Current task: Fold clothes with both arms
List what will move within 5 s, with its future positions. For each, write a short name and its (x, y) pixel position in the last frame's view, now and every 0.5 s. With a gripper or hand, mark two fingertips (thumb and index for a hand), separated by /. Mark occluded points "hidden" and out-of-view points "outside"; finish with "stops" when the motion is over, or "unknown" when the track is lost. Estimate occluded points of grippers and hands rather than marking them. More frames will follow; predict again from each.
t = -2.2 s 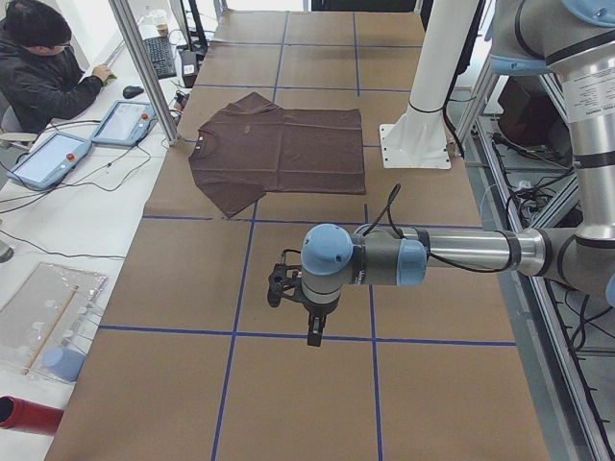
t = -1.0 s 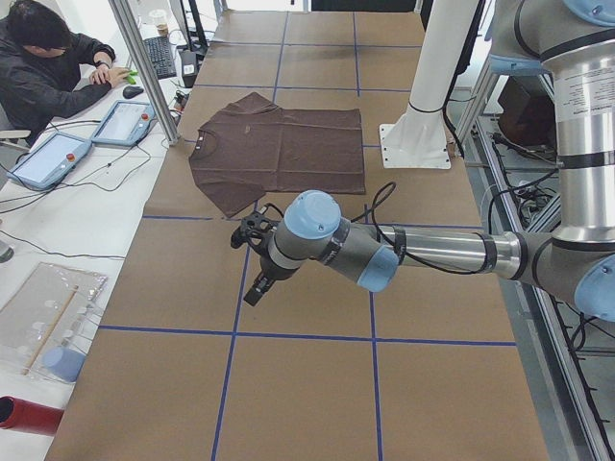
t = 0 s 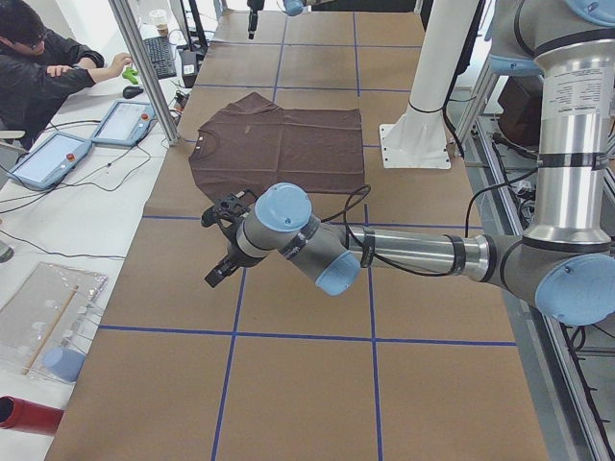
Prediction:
human hand on the left: (124, 56)/(132, 61) (113, 66)/(119, 75) (102, 76)/(106, 88) (98, 79)/(102, 89) (100, 74)/(106, 79) stops
human hand on the right: (58, 69)/(48, 73) (77, 71)/(71, 78) (95, 74)/(94, 83) (106, 75)/(107, 85) stops
robot's right gripper: (250, 41)/(249, 34) (241, 75)/(243, 69) (246, 90)/(248, 82) (250, 95)/(251, 87) (251, 96)/(253, 89) (252, 97)/(254, 90) (252, 96)/(253, 93) (249, 94)/(249, 94) (244, 97)/(244, 97) (244, 111)/(245, 111) (242, 116)/(245, 110)

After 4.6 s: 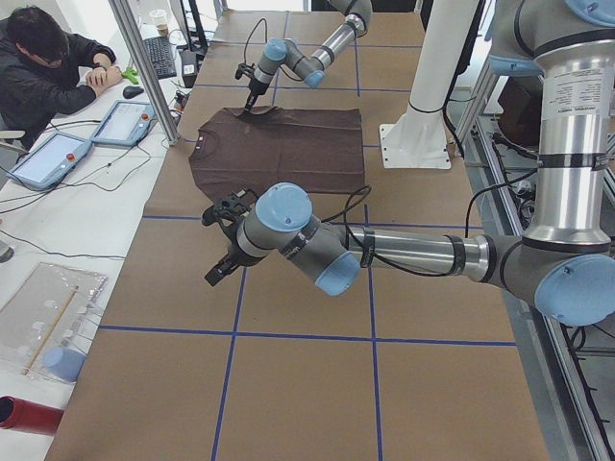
robot's left gripper: (214, 278)/(242, 255) (213, 275)/(241, 253) (215, 240)/(240, 219) (217, 209)/(230, 188) (213, 205)/(216, 194) (221, 211)/(224, 202) (225, 216)/(228, 207) (229, 217)/(231, 209) (230, 214)/(231, 212) (229, 200)/(229, 200) (231, 173)/(231, 173)
robot's right gripper: (245, 113)/(245, 112) (241, 115)/(244, 108) (238, 85)/(240, 75) (247, 45)/(245, 37) (255, 32)/(251, 26) stops

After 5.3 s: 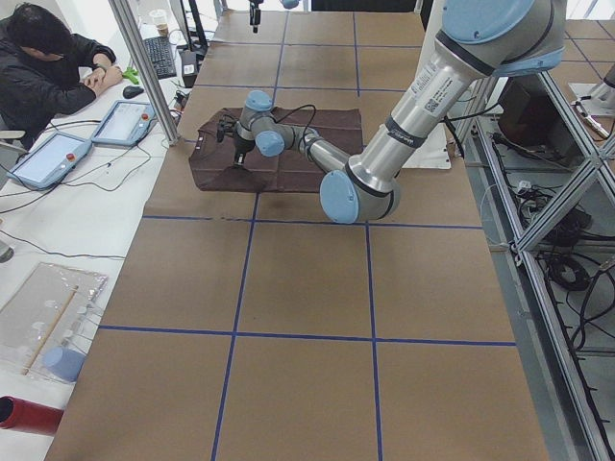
human hand on the left: (96, 74)/(104, 76) (96, 74)/(104, 76) (96, 75)/(104, 77) (96, 76)/(102, 82) (96, 78)/(100, 89) (94, 72)/(100, 79) (93, 66)/(100, 71) (94, 72)/(100, 85) stops
robot's left gripper: (235, 168)/(235, 168) (236, 169)/(238, 163) (247, 163)/(252, 145) (280, 160)/(285, 141) (320, 168)/(323, 148) (351, 186)/(350, 167) (357, 193)/(355, 181) (358, 197)/(356, 185) (359, 196)/(358, 186) (362, 191)/(361, 189) (362, 188)/(362, 187)
robot's right gripper: (255, 32)/(251, 25) (254, 32)/(251, 25) (259, 43)/(258, 36) (289, 66)/(291, 59) (321, 84)/(324, 77) (337, 93)/(340, 87) stops

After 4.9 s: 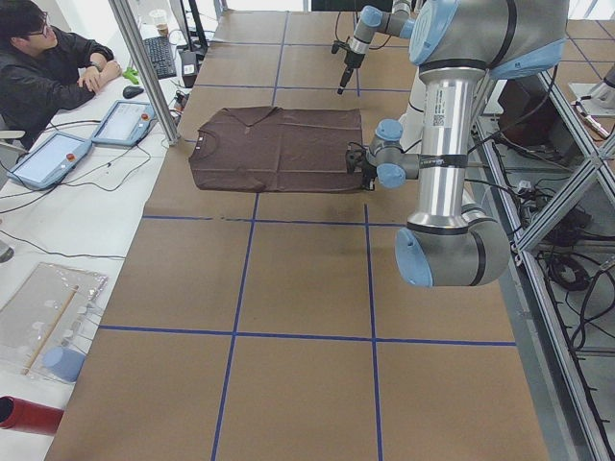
brown T-shirt: (277, 150) (277, 150) (277, 150) (277, 150) (277, 150) (277, 150) (278, 149) (284, 143) (294, 147) (298, 150) (293, 152)
robot's left gripper: (362, 188)/(362, 188) (361, 185)/(361, 185) (358, 183)/(358, 183) (356, 181)/(356, 181) (353, 180)/(353, 180) (353, 180)/(353, 180) (353, 176)/(353, 175) (369, 143)/(369, 143) (378, 126)/(378, 125) (326, 130)/(326, 130) (284, 144)/(284, 144)
robot's right gripper: (338, 94)/(342, 87) (343, 99)/(346, 94) (350, 107)/(353, 101) (353, 109)/(356, 104) (358, 112)/(360, 107) (359, 111)/(359, 111) (357, 107)/(357, 107) (370, 82)/(370, 82) (371, 63)/(371, 63) (337, 63)/(337, 63) (299, 76)/(299, 76)

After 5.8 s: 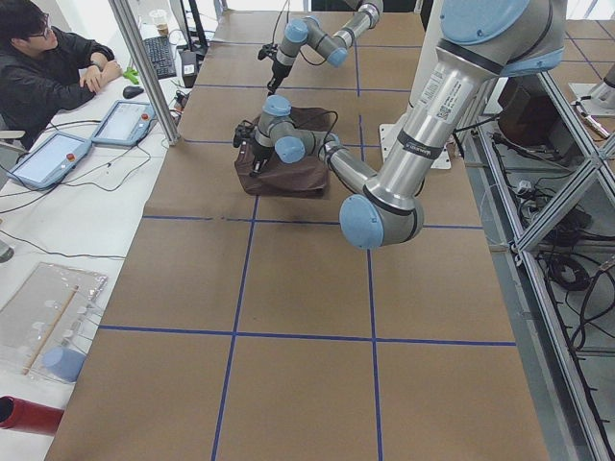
human hand on the left: (94, 72)/(101, 84) (88, 71)/(95, 75) (75, 65)/(79, 62) (46, 45)/(44, 39) (28, 35)/(21, 27) (24, 37)/(16, 31) (21, 40)/(11, 36) (24, 39)/(17, 32) (29, 36)/(25, 27) stops
human hand on the right: (108, 70)/(105, 80) (105, 63)/(101, 71) (100, 63)/(96, 70) (89, 76)/(91, 85) (83, 85)/(88, 94) stops
robot's left gripper: (253, 176)/(253, 176) (251, 181)/(252, 181) (251, 183)/(251, 182) (247, 183)/(247, 182) (243, 186)/(251, 172) (262, 189)/(270, 170) (295, 194)/(296, 181) (306, 194)/(307, 183) (311, 197)/(311, 186) (314, 198)/(314, 187) (314, 194)/(314, 193)
robot's right gripper: (270, 95)/(270, 95) (266, 98)/(266, 98) (266, 98)/(266, 98) (265, 101)/(265, 101) (260, 97)/(264, 90) (258, 90)/(264, 80) stops

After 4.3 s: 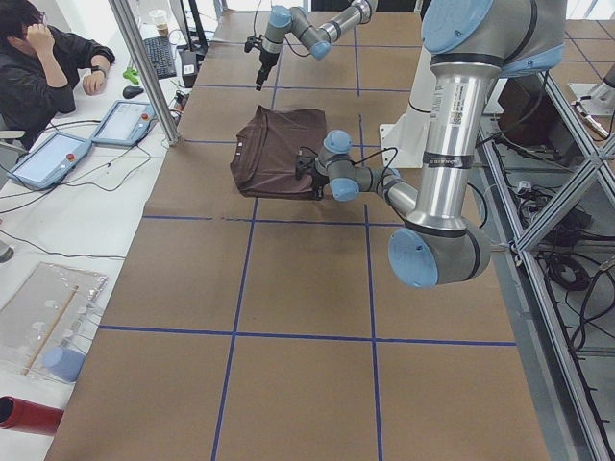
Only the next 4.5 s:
brown T-shirt: (281, 155) (281, 155) (277, 158) (267, 164) (257, 170) (250, 175) (243, 179) stops
human hand on the right: (84, 85)/(88, 94) (84, 85)/(88, 94) (84, 85)/(89, 94) (84, 85)/(89, 94) (84, 83)/(88, 92) (81, 80)/(83, 88) (79, 76)/(78, 84) (82, 74)/(84, 82) (87, 71)/(90, 79) (91, 69)/(96, 77)
robot's left gripper: (312, 199)/(313, 187) (314, 196)/(314, 191) (311, 196)/(311, 195) (269, 211)/(269, 210) (212, 214)/(212, 214) (194, 216)/(194, 215) (189, 227)/(192, 223) (186, 227)/(199, 211) stops
robot's right gripper: (258, 90)/(264, 80) (258, 90)/(264, 80) (258, 90)/(264, 80) (258, 90)/(264, 80) (258, 90)/(264, 80) (258, 90)/(264, 81) (262, 96)/(268, 86) (256, 110)/(264, 101) (256, 129)/(263, 121) (264, 138)/(269, 131)

